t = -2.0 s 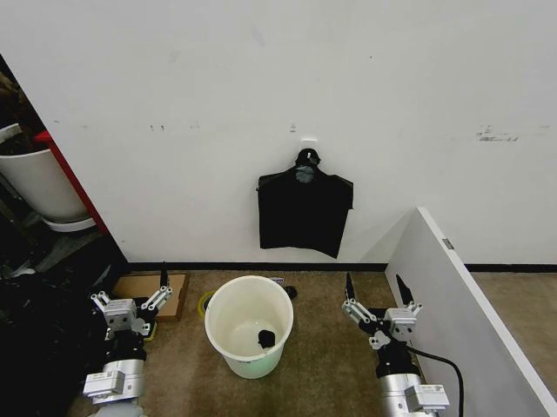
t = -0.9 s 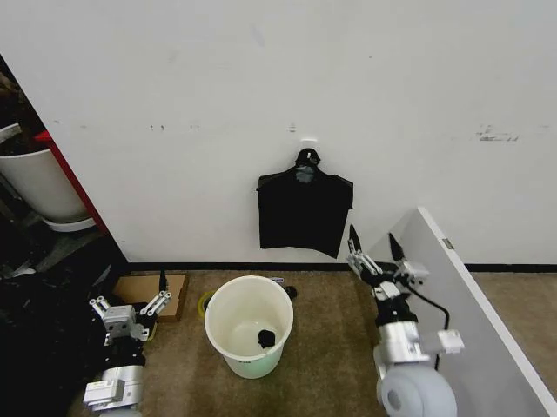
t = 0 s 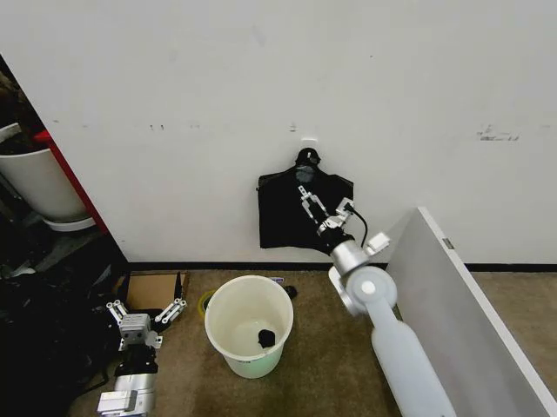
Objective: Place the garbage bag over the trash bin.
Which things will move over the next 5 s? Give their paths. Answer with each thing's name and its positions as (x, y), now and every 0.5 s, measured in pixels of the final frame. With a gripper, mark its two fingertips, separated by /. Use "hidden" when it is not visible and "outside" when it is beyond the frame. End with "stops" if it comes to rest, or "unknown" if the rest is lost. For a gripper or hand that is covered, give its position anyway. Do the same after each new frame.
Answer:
robot's right gripper: (307, 195)/(298, 180) (301, 178)/(293, 160) (305, 183)/(296, 166) (311, 183)/(302, 167) (307, 172)/(300, 158) (310, 188)/(302, 175) (316, 178)/(309, 162) (319, 181)/(300, 180) (314, 176)/(291, 179) stops

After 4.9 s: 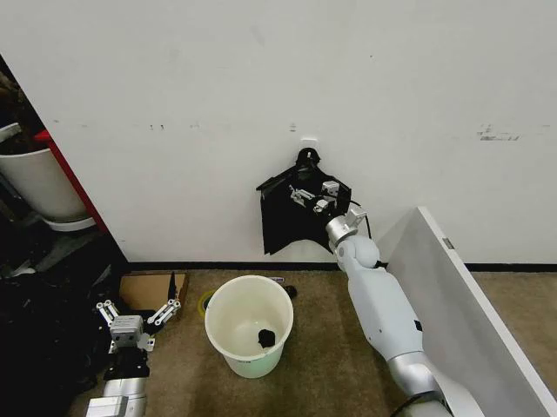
black garbage bag: (304, 207) (302, 207) (300, 208) (299, 206) (303, 209) (298, 216) (304, 213) (302, 219) (298, 226) (298, 226) (304, 214)
robot's left gripper: (121, 273)/(170, 273) (121, 273)/(170, 273) (122, 273)/(171, 273) (122, 273)/(171, 272) (125, 273)/(173, 273) (128, 273)/(175, 272) (130, 270)/(177, 270) stops
robot's right gripper: (313, 175)/(290, 178) (310, 173)/(293, 174) (307, 175)/(303, 175) (307, 175)/(307, 175) (305, 196)/(305, 196) (304, 215)/(304, 215) (302, 232)/(302, 232) (300, 250)/(300, 250) (295, 263)/(295, 263) (294, 267)/(294, 267) (293, 270)/(293, 270)

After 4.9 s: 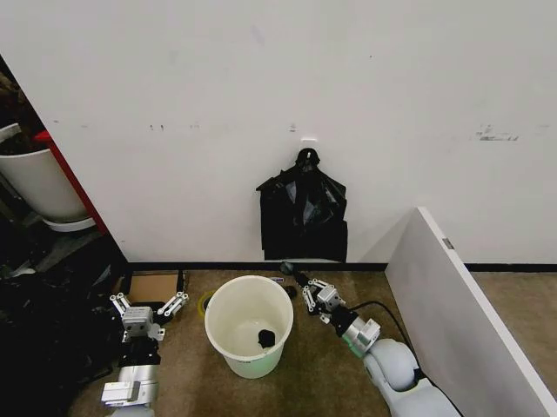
robot's right gripper: (293, 272)/(293, 272) (300, 257)/(295, 259) (310, 239)/(291, 241) (307, 233)/(295, 232) (302, 233)/(302, 233) (303, 244)/(303, 244) (305, 253)/(305, 253) (302, 262)/(302, 262) (314, 241)/(307, 242) (310, 248)/(291, 239) (305, 248)/(293, 229)

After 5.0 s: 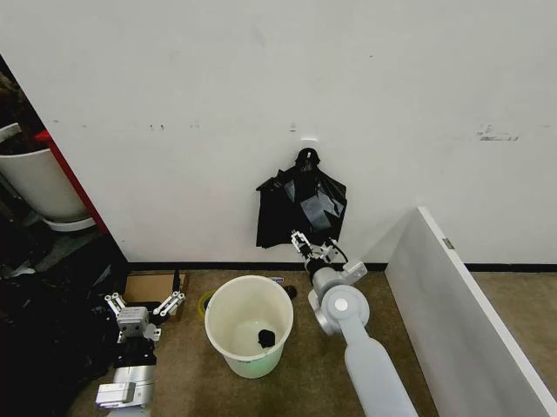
black garbage bag: (301, 207) (301, 207) (301, 207) (301, 213) (302, 220) (301, 226) (299, 229) (298, 233) (296, 237) (293, 239) (292, 241)
robot's right gripper: (306, 249)/(292, 231) (304, 236)/(298, 227) (302, 229)/(302, 229) (301, 241)/(301, 241) (302, 253)/(302, 253) (295, 262)/(295, 262) (294, 270)/(294, 270) (292, 276)/(292, 276) (288, 282)/(288, 282) (287, 286)/(286, 286) (287, 271)/(287, 271)

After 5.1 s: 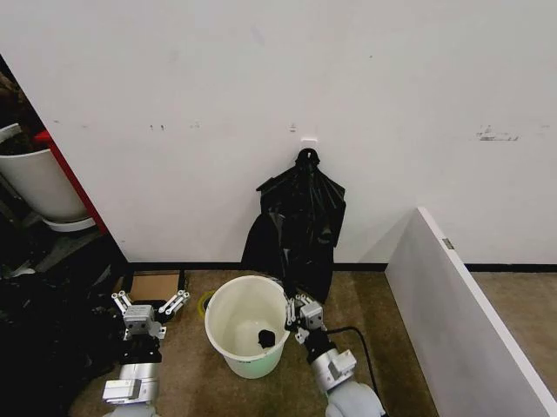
robot's left gripper: (135, 265)/(180, 265) (136, 268)/(181, 267) (153, 248)/(198, 252) (199, 183)/(238, 204) (189, 171)/(224, 194) (235, 173)/(264, 192) (264, 175)/(290, 195) (267, 181)/(289, 203) (280, 185)/(300, 205) (287, 192)/(299, 205) (291, 194)/(293, 195)
robot's right gripper: (284, 279)/(284, 279) (283, 291)/(283, 291) (290, 262)/(290, 262) (281, 253)/(281, 253) (277, 253)/(277, 254) (286, 250)/(286, 250) (290, 246)/(290, 246) (289, 245)/(289, 245) (290, 244)/(290, 244) (293, 242)/(293, 242) (294, 240)/(293, 240)

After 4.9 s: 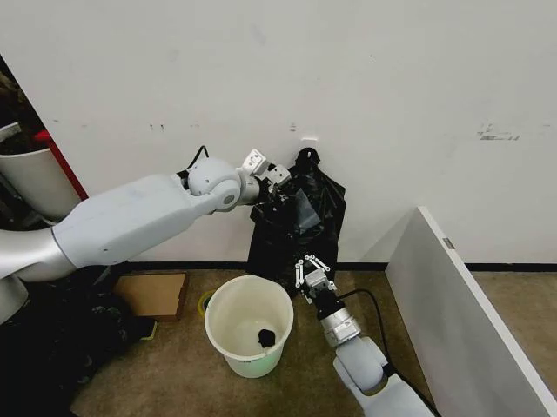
black garbage bag: (292, 236) (284, 228) (273, 226) (276, 227) (279, 228) (280, 226) (284, 221) (282, 223) (284, 221) (293, 242) (292, 271)
robot's left gripper: (291, 194)/(294, 197) (288, 178)/(288, 178) (281, 175)/(281, 175) (282, 180)/(282, 180) (291, 179)/(291, 180) (292, 180)/(292, 180) (296, 175)/(296, 175) (287, 174)/(288, 174) (264, 170)/(264, 170) (246, 201)/(246, 201) (268, 228)/(268, 228)
robot's right gripper: (293, 241)/(293, 241) (296, 240)/(295, 240) (314, 235)/(295, 242) (333, 224)/(301, 232) (329, 226)/(301, 240) (315, 236)/(303, 242) (314, 237)/(311, 238) (316, 228)/(316, 228) (331, 214)/(331, 214) (324, 237)/(324, 237) (324, 235)/(324, 235)

